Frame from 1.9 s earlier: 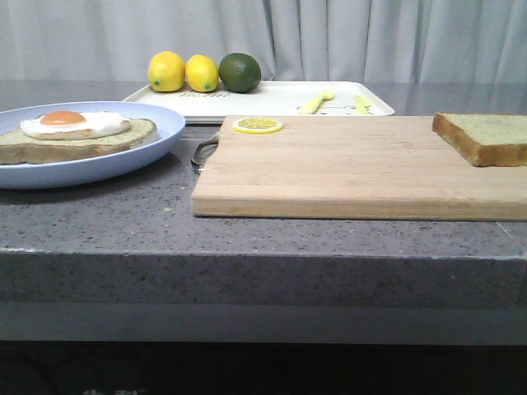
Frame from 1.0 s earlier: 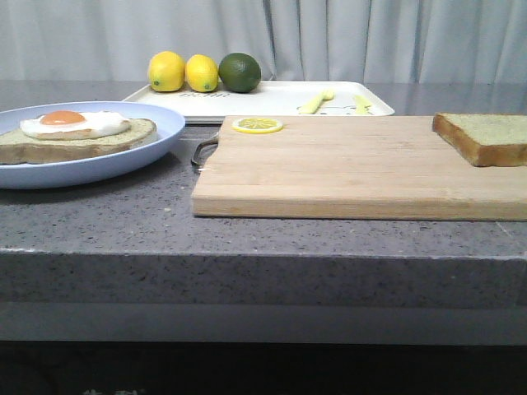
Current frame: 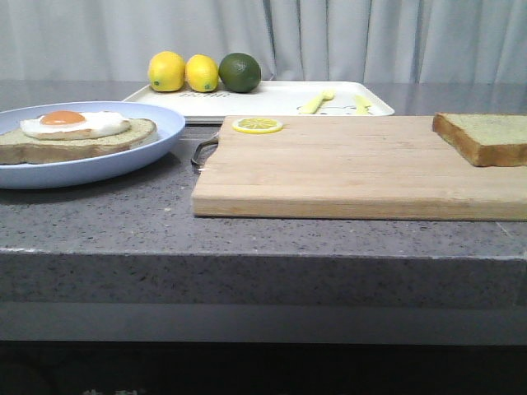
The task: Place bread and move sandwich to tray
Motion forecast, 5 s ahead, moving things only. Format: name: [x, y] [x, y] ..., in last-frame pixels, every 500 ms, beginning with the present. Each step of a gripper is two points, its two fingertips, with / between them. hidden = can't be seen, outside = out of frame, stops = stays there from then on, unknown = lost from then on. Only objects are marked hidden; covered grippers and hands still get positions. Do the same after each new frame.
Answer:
bread slice: [492, 138] [492, 138] [492, 138] [492, 138] [492, 138] [492, 138] [492, 138] [492, 138] [425, 113] [312, 71] [199, 29]

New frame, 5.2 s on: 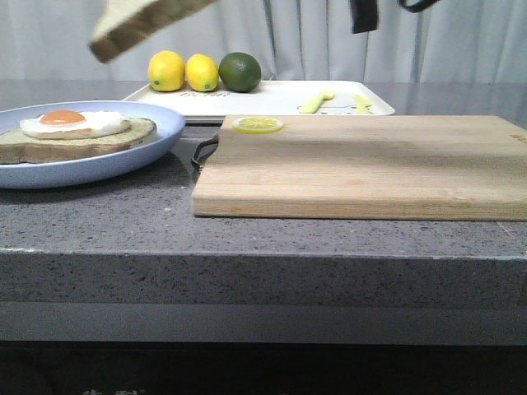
bread slice: [155, 12] [119, 42] [84, 71] [65, 88] [74, 93] [82, 108] stops
right gripper: outside outside outside [92, 51]/[119, 76] [89, 44]/[142, 86] outside outside outside outside outside outside

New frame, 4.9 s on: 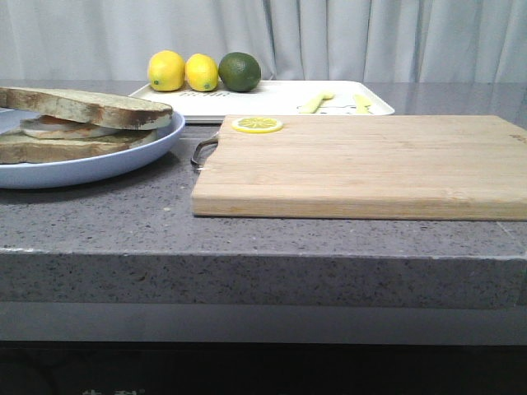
bread slice: [82, 108] [84, 107] [115, 78] [173, 44] [213, 35] [217, 61] [218, 71] stops
blue plate: [66, 145] [67, 144] [92, 111] [153, 75] [196, 63] [201, 86] [203, 95] stops
bread slice with fried egg: [72, 138] [74, 139] [94, 107] [155, 72] [198, 60] [203, 80] [204, 87] stops
left gripper: outside outside [12, 77]/[3, 89] [76, 59]/[68, 68] [129, 51]/[116, 62] [139, 65]/[119, 82] outside outside outside outside outside

